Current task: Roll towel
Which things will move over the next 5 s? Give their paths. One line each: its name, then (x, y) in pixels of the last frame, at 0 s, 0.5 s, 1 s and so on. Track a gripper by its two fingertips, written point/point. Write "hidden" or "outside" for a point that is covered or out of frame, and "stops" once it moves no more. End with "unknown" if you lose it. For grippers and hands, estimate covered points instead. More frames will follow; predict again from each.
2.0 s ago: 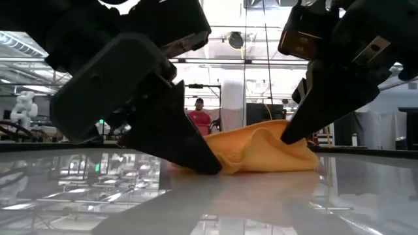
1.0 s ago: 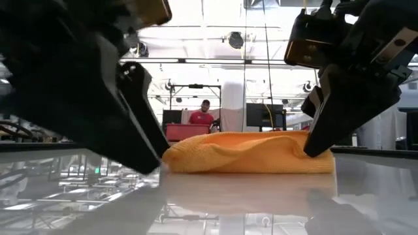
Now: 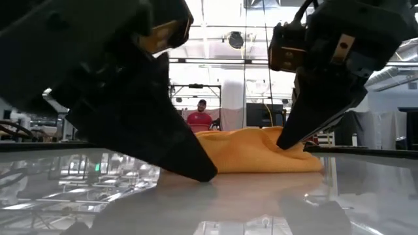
orange towel: (243, 151) (243, 152) (263, 156) (285, 159) (293, 155) (278, 156) (288, 157) (292, 159) (285, 163) (273, 163) (256, 161)
robot's left gripper: (201, 164)/(215, 173) (196, 162)/(208, 165) (186, 173)/(186, 173) (197, 191)/(198, 190) (205, 167)/(206, 165) (183, 183)/(184, 182) (183, 187)/(184, 186) (195, 186)/(197, 185) (193, 188)/(194, 187) (176, 197)/(177, 196) (161, 189)/(167, 178)
robot's right gripper: (282, 144)/(282, 144) (287, 147)/(287, 147) (325, 160)/(325, 160) (363, 149)/(362, 150) (406, 160)/(405, 161) (362, 109)/(341, 132) outside/(403, 106) outside/(417, 114) (413, 169)/(359, 152) (366, 172)/(330, 158) (357, 201)/(352, 199)

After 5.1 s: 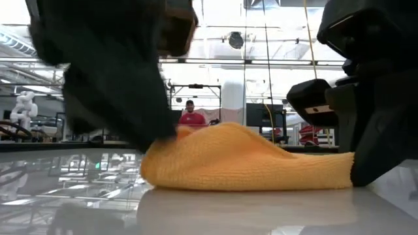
orange towel: (251, 161) (252, 164) (253, 170) (258, 168) (268, 165) (284, 158) (284, 157) (262, 162) (252, 163) (260, 162) (259, 162)
robot's left gripper: (161, 155)/(168, 136) outside (208, 152)/(181, 134) (190, 174)/(166, 185) (188, 181)/(187, 182) (168, 167)/(168, 164) (197, 156)/(199, 153) (141, 193)/(142, 191) (159, 190)/(161, 187) (177, 183)/(179, 180) (178, 180)/(179, 177)
robot's right gripper: (365, 202)/(362, 201) (365, 198)/(364, 198) (356, 194)/(355, 194) (355, 194)/(355, 194) (389, 191)/(388, 191) (386, 123)/(385, 123) (403, 163)/(403, 163) (393, 174)/(384, 180) outside outside/(369, 90) (368, 162)/(333, 154)

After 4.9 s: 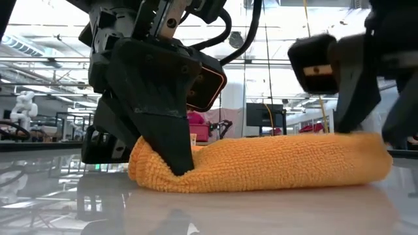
orange towel: (260, 163) (257, 161) (254, 159) (251, 157) (257, 166) (269, 157) (272, 169) (254, 167) (267, 153) (270, 140) (273, 145)
robot's left gripper: (178, 181)/(180, 178) (175, 157)/(181, 142) (111, 107)/(90, 75) (163, 67)/(131, 37) (169, 157)/(147, 163) (178, 203)/(163, 215) (146, 224)/(144, 225) (124, 186)/(123, 186) (188, 135)/(188, 133) (207, 106)/(207, 104) (197, 96)/(196, 91)
robot's right gripper: (377, 135)/(339, 130) (371, 187)/(337, 178) (374, 191)/(343, 185) (358, 190)/(331, 186) (356, 190)/(330, 187) (341, 188)/(320, 186) (380, 175)/(353, 177) outside/(363, 97) outside/(388, 102) (414, 169)/(363, 153) (390, 184)/(376, 180)

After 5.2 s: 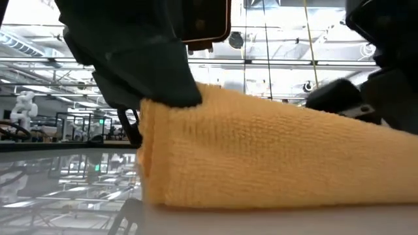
orange towel: (278, 151) (267, 131) (254, 135) (241, 144) (224, 151) (201, 148) (197, 148) (200, 150) (205, 150) (217, 151) (239, 154)
robot's left gripper: (176, 112)/(174, 105) (117, 97)/(108, 81) (98, 157)/outside (171, 40)/outside (162, 134)/(146, 131) (158, 115)/(154, 121) (156, 112)/(153, 126) (159, 144)/(155, 160) (158, 160)/(152, 173) (162, 177)/(162, 177) (176, 175)/(175, 174)
robot's right gripper: outside (408, 156)/(407, 157) (389, 148)/(389, 149) (339, 146)/(339, 146) (290, 141)/(290, 141) (254, 141)/(254, 141) (246, 144)/(246, 144) (250, 144)/(251, 144) (252, 144)/(253, 144) (256, 118)/(255, 137) (305, 83)/(280, 102)

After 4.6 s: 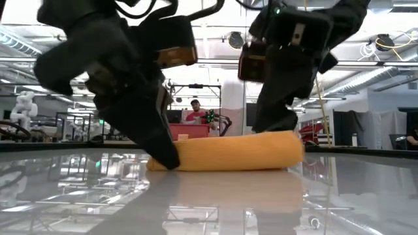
orange towel: (226, 152) (242, 154) (244, 152) (237, 152) (230, 153) (230, 152) (234, 150) (235, 151) (237, 151) (247, 151) (252, 150)
robot's left gripper: (166, 178)/(166, 179) (177, 172)/(177, 172) (184, 159)/(184, 158) (179, 152)/(179, 150) (175, 146)/(174, 143) (169, 136)/(158, 112) (181, 101)/(161, 99) (186, 134)/(170, 148) (177, 172)/(167, 182) (168, 186)/(168, 186) (184, 167)/(184, 166)
robot's right gripper: (260, 104)/(256, 128) (323, 83)/(292, 99) (334, 99)/(296, 97) (317, 158)/(287, 144) (296, 168)/(288, 164) (299, 169)/(298, 169) (296, 153)/(296, 153) (289, 148)/(288, 148) (288, 147)/(288, 147) (294, 111)/(284, 126) (367, 80)/(325, 93)

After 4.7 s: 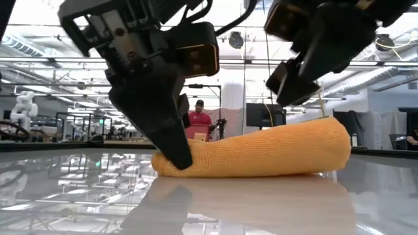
orange towel: (253, 151) (250, 150) (248, 149) (238, 152) (225, 145) (223, 148) (220, 148) (220, 149) (221, 153) (221, 151) (216, 150)
robot's left gripper: (176, 177)/(176, 176) (188, 161)/(188, 160) (188, 148)/(188, 147) (180, 140)/(180, 138) (184, 127)/(183, 95) (188, 88)/(178, 72) (184, 105)/(160, 110) (177, 128)/(155, 142) (169, 152)/(156, 164) (166, 166)/(165, 167) (157, 172)/(157, 172)
robot's right gripper: (304, 80)/(283, 103) (361, 81)/(323, 84) (336, 137)/(303, 127) (315, 174)/(290, 160) (288, 175)/(287, 175) (286, 175)/(285, 176) (275, 167)/(275, 168) (276, 165)/(275, 166) (270, 160)/(269, 161) (270, 152)/(270, 153) (268, 60)/(250, 77)

